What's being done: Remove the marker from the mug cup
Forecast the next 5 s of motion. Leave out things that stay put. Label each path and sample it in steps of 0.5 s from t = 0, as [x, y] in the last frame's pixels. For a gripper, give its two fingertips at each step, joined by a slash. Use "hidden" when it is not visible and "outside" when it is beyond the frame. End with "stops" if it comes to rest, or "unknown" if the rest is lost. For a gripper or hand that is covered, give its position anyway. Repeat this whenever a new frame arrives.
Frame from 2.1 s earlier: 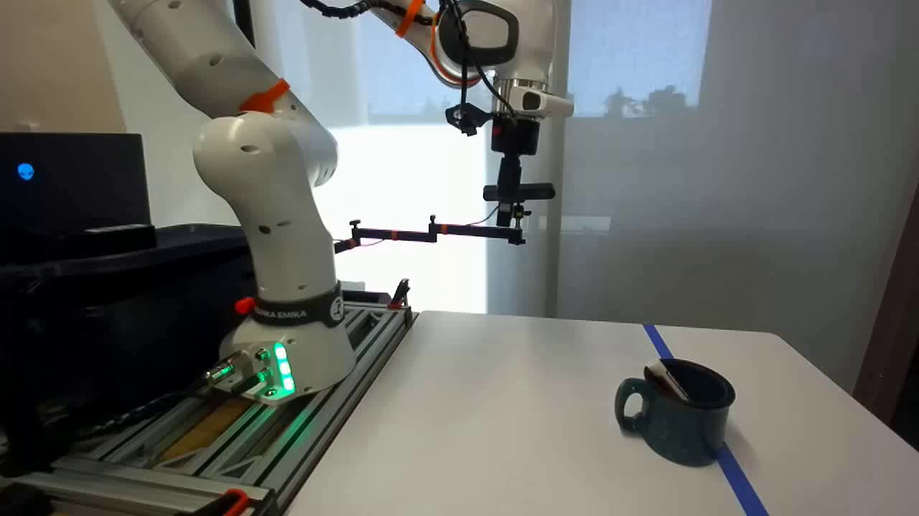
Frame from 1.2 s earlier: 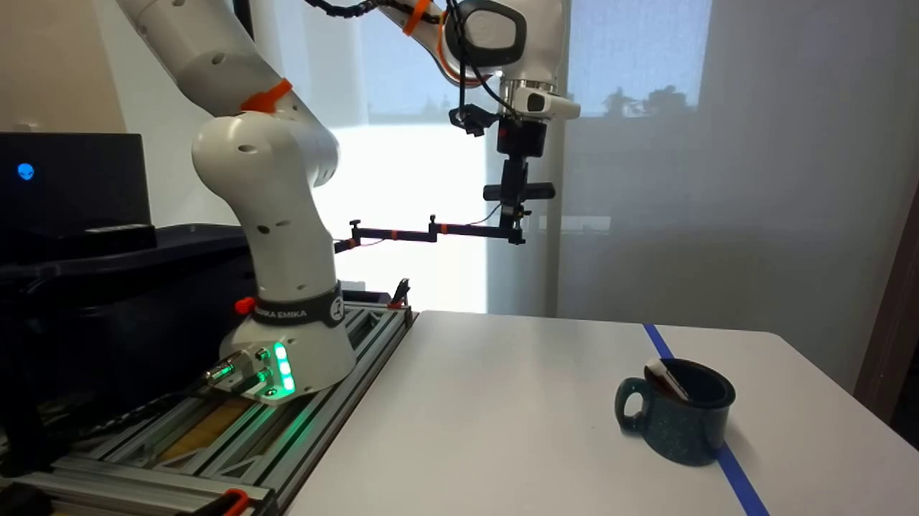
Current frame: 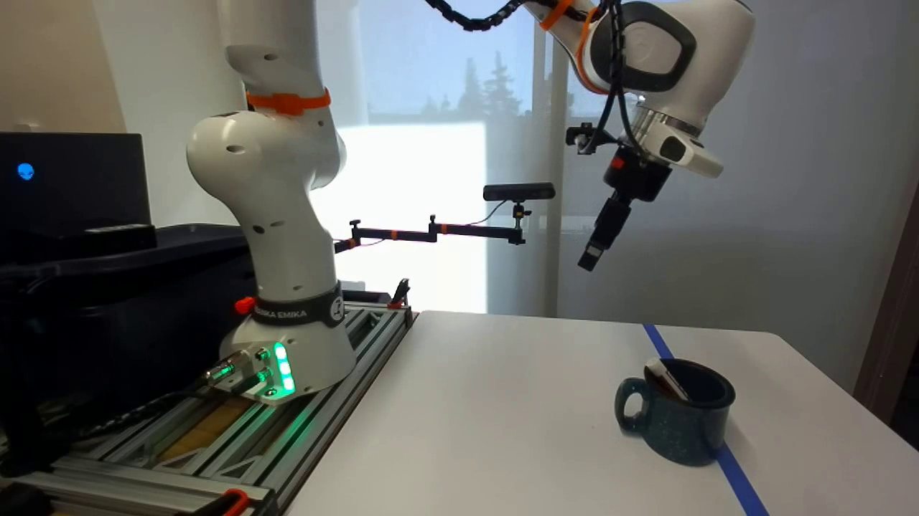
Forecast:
gripper: [585, 269]/[591, 253] [614, 290]/[622, 271] [626, 325]/[635, 301] [633, 354]/[640, 326] [633, 356]/[639, 327] [638, 354]/[641, 325] [672, 373]/[664, 336] [685, 387]/[676, 360] [684, 389]/[676, 369] [681, 400]/[673, 378] [674, 401]/[671, 391]

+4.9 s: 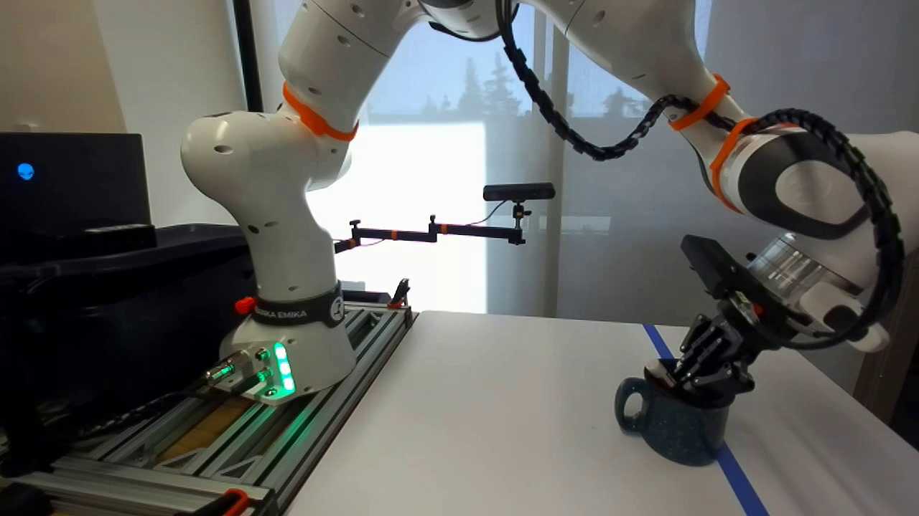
white marker with red cap: [678, 394] [678, 373] [659, 330] [626, 319] [603, 340] [586, 361] [583, 381] [580, 400] [582, 409] [587, 413] [592, 417]
gripper: [674, 402]/[671, 391] [675, 382]/[671, 373] [667, 326]/[661, 318] [617, 321]/[609, 313] [596, 342]/[587, 334] [586, 372]/[577, 365] [580, 410]/[571, 401] [590, 421]/[559, 395] [597, 397]/[558, 364] [562, 358]/[548, 331] [556, 345]/[552, 318]

